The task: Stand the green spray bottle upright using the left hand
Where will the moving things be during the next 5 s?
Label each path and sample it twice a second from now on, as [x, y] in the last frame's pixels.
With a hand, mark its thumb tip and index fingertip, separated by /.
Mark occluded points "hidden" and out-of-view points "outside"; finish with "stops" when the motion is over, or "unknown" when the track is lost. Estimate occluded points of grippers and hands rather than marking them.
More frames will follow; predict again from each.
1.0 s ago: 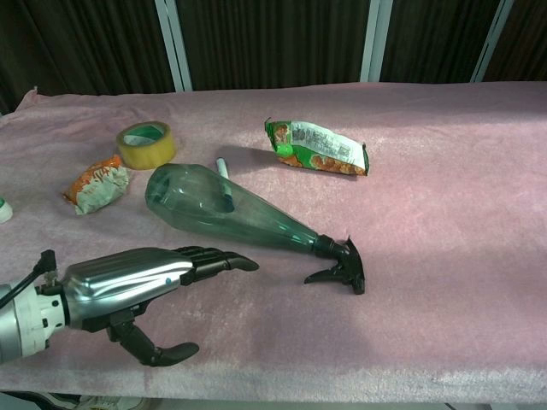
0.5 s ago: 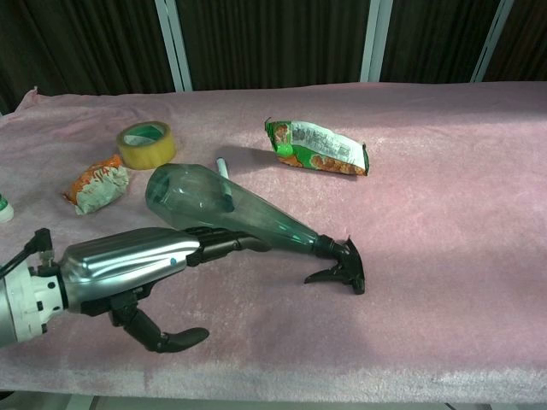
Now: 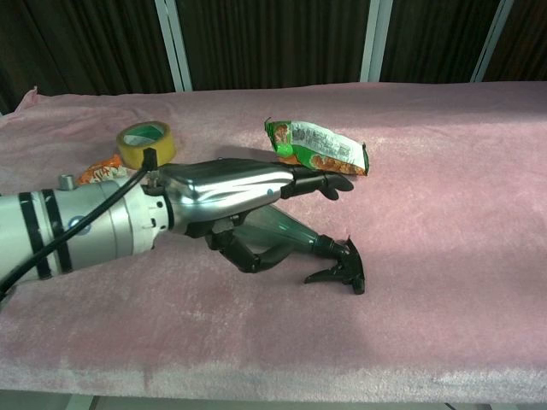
green spray bottle: [243, 220] [243, 220] [236, 224] [239, 182] [215, 102] [148, 107] [142, 122] [144, 134] [143, 138] [132, 135] [115, 137]
left robot hand: [291, 247]/[352, 187] [279, 255]/[334, 202] [268, 256]/[298, 227] [271, 212]/[298, 179] [244, 101]/[249, 50] [149, 60]/[139, 31] [151, 110]/[156, 68] [152, 125]/[159, 84] [151, 128]/[157, 87] [140, 123]/[142, 84] [129, 118]/[116, 78]

